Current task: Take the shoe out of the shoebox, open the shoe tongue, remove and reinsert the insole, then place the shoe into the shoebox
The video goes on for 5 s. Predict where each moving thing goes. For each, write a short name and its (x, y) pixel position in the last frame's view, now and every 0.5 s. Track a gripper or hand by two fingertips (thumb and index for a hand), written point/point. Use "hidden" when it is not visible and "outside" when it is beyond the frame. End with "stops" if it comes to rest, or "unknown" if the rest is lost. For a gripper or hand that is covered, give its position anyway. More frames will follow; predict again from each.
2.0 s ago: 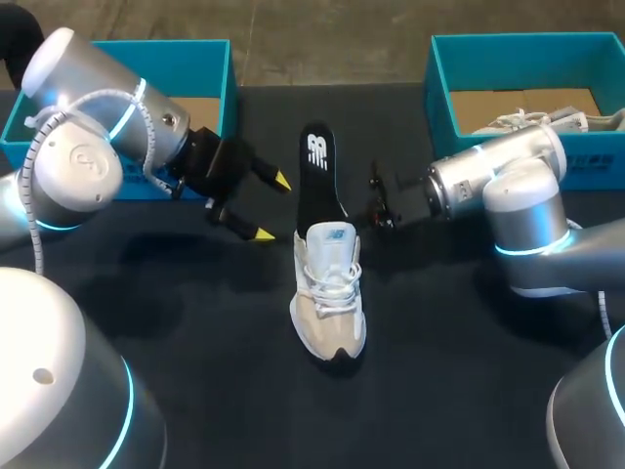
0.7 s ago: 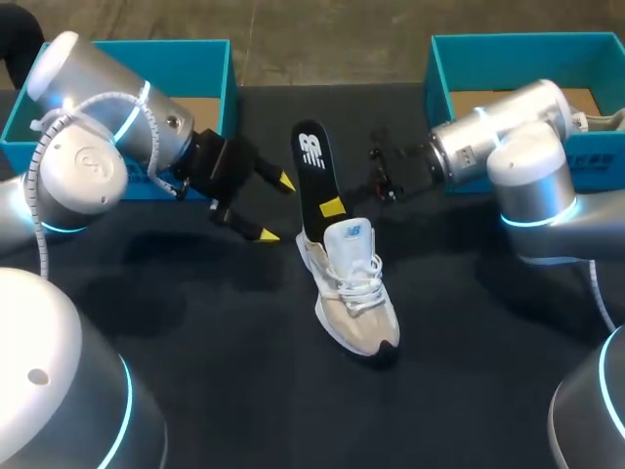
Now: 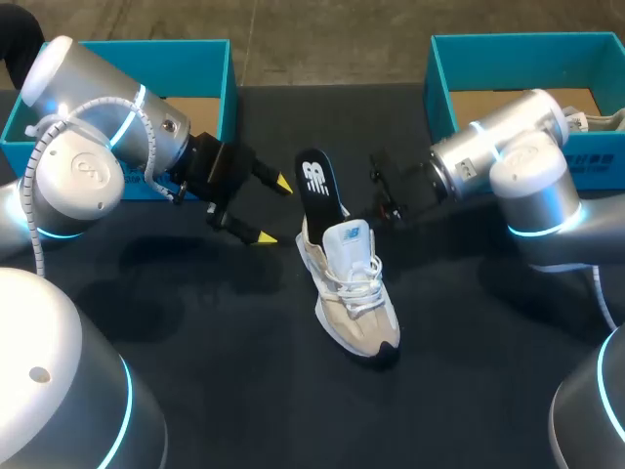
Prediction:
black insole: (328, 217) (331, 219) (332, 223) (334, 232) (336, 234) (337, 238) (338, 243) (339, 250) (340, 252) stops
robot's right gripper: (329, 238)/(329, 238) (332, 240)/(331, 236) (328, 228)/(328, 224) (333, 237)/(333, 236) (329, 236)/(328, 234) (326, 223)/(325, 219) (328, 229)/(328, 229) (334, 247)/(334, 247) (332, 244)/(332, 243) (328, 232)/(328, 229) (329, 234)/(329, 234)

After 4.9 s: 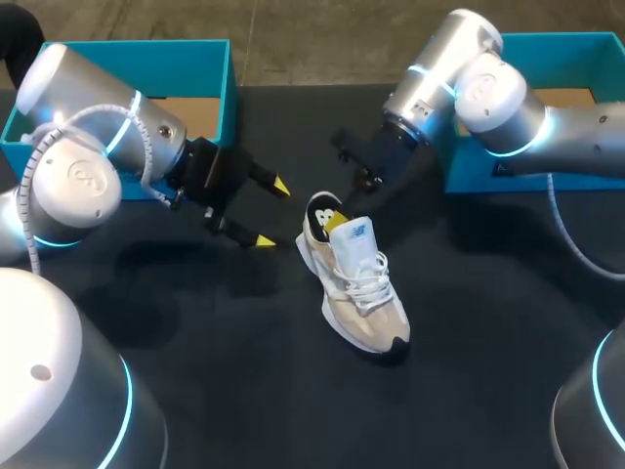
robot's left gripper: (284, 199)/(272, 243) (282, 200)/(270, 245) (284, 200)/(271, 244) (284, 202)/(271, 246) (283, 202)/(270, 246) (281, 200)/(268, 245) (282, 195)/(268, 240) (280, 188)/(264, 232) (283, 192)/(269, 236) (288, 184)/(273, 228) (294, 180)/(278, 223)
robot's right gripper: (329, 232)/(329, 232) (336, 247)/(336, 247) (332, 243)/(332, 241) (329, 235)/(330, 231) (329, 216)/(331, 210) (336, 197)/(338, 195) (346, 192)/(346, 192) (350, 191)/(350, 191) (345, 206)/(345, 206) (338, 217)/(338, 217) (339, 235)/(339, 235)

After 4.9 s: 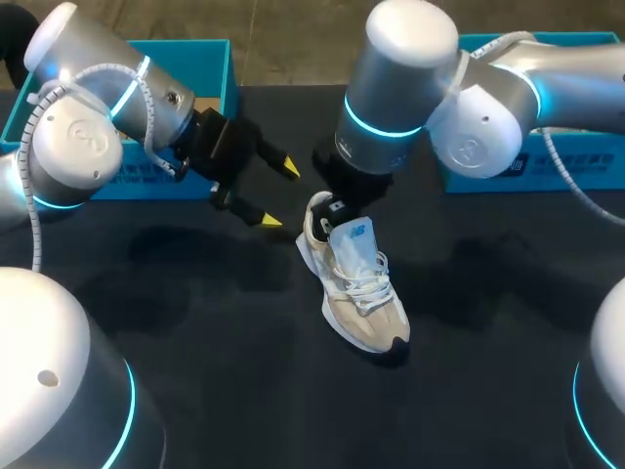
human hand: outside outside outside outside outside outside outside outside outside (345, 28)/(350, 39) (362, 9)/(360, 15)
robot's left gripper: (294, 180)/(278, 223) (294, 180)/(278, 223) (294, 180)/(278, 223) (294, 180)/(278, 223) (294, 180)/(278, 223) (294, 180)/(278, 223) (294, 180)/(278, 223) (294, 180)/(278, 223) (287, 185)/(272, 227) (258, 184)/(243, 227) (195, 165)/(178, 207)
robot's right gripper: (338, 233)/(338, 233) (339, 247)/(339, 247) (337, 240)/(337, 240) (335, 241)/(335, 241) (339, 223)/(339, 223) (334, 236)/(334, 236) (334, 238)/(334, 238) (348, 230)/(348, 230) (344, 234)/(344, 234) stops

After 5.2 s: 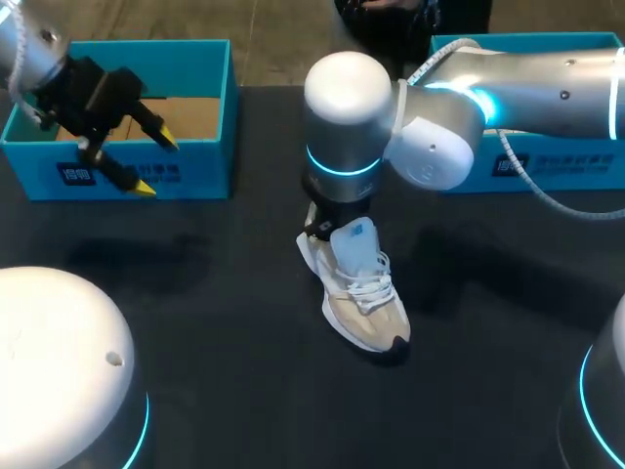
human hand: (369, 1)/(363, 6) (400, 2)/(390, 12) (432, 3)/(417, 18) outside outside outside outside outside outside outside outside
robot's left gripper: (172, 153)/(155, 195) (138, 125)/(121, 168) stops
robot's right gripper: (342, 240)/(342, 240) (339, 241)/(339, 241) (343, 233)/(343, 233) (351, 238)/(351, 238) (347, 247)/(352, 244) (328, 257)/(365, 238) (321, 253)/(362, 231) (333, 246)/(365, 230) (342, 250)/(362, 240) (343, 251)/(359, 242) (325, 232)/(351, 199)

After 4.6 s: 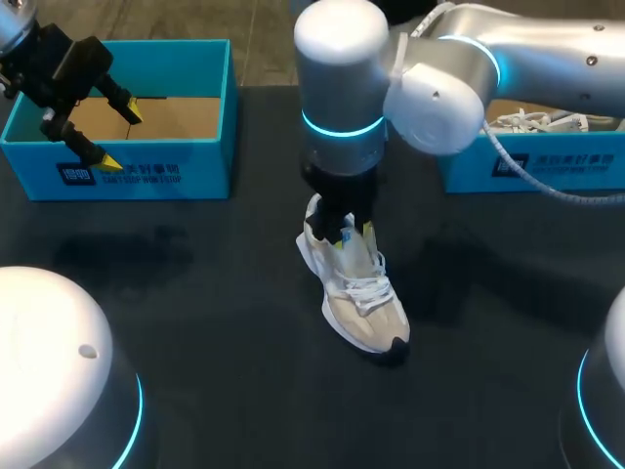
beige and white sneaker: (353, 276) (353, 276) (353, 276) (353, 276) (353, 276) (353, 276) (353, 277) (351, 268) (362, 238) (376, 203) (377, 204)
robot's right gripper: (340, 246)/(358, 235) (322, 233)/(347, 193) (327, 238)/(333, 189) (335, 211)/(325, 165) (327, 217)/(312, 176) (327, 221)/(316, 192) (327, 220)/(322, 206) (325, 217)/(323, 211) (332, 174)/(330, 169) (339, 133)/(337, 127) (340, 134)/(338, 127)

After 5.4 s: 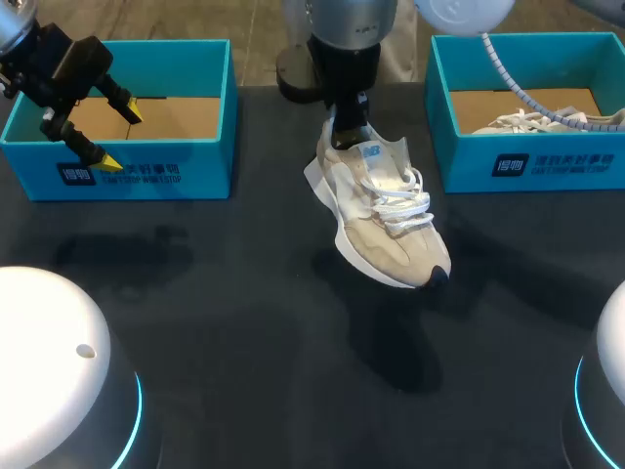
beige and white sneaker: (377, 204) (434, 154) (495, 110) (535, 82) (542, 78) (572, 70) (585, 62) (565, 57) (538, 46) (528, 38) (526, 34)
robot's right gripper: (340, 134)/(338, 127) (391, 90)/(388, 84) (471, 44)/(469, 38) (510, 27)/(508, 22) (515, 24)/(513, 19) (545, 14)/(543, 9) (583, 8)/(582, 3) (588, 3)/outside (595, 7)/(599, 3) (598, 8)/(603, 5) (604, 12)/(610, 10)

